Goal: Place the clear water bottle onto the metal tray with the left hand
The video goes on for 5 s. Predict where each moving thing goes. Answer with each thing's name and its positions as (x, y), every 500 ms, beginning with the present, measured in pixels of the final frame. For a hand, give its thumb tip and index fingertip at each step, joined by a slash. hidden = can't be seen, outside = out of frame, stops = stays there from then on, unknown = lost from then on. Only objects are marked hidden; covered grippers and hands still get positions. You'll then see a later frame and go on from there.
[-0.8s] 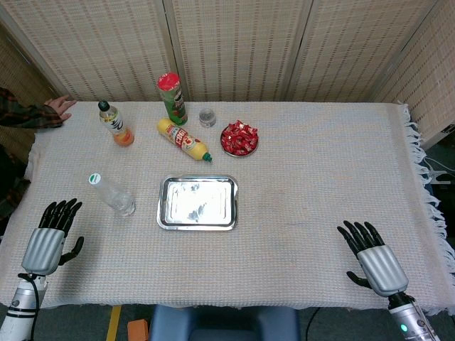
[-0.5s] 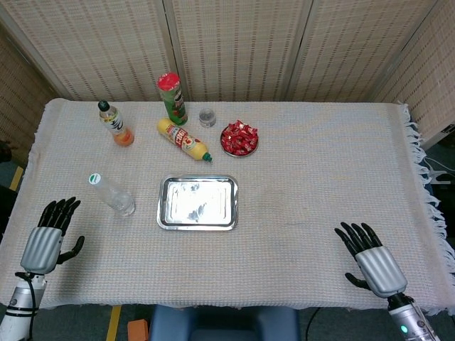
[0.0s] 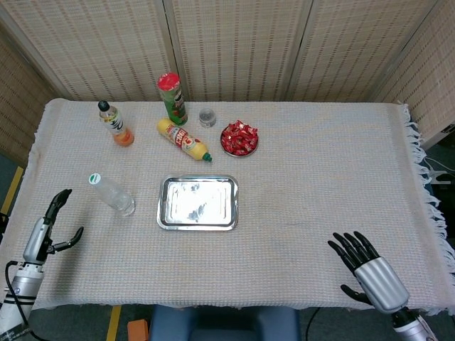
clear water bottle: (114, 195) (114, 195) (114, 195) (114, 194) (94, 189) (119, 202) (111, 194) (102, 189) (108, 195) (126, 195) (157, 194)
left robot hand: (82, 227)/(72, 190) (107, 217)/(95, 185) (119, 211)/(109, 179) (121, 204)/(115, 178) (103, 196)/(97, 175) (126, 211)/(127, 192) (122, 204)/(124, 183) (112, 200)/(114, 178) (116, 206)/(119, 185) (133, 206)/(137, 185) (163, 204)/(162, 181)
right robot hand: (341, 286)/(328, 242) (337, 293)/(321, 249) (336, 294)/(319, 250) (336, 296)/(318, 251) (336, 297)/(317, 253) (333, 298)/(314, 254) (334, 296)/(315, 252) (335, 294)/(317, 249) stops

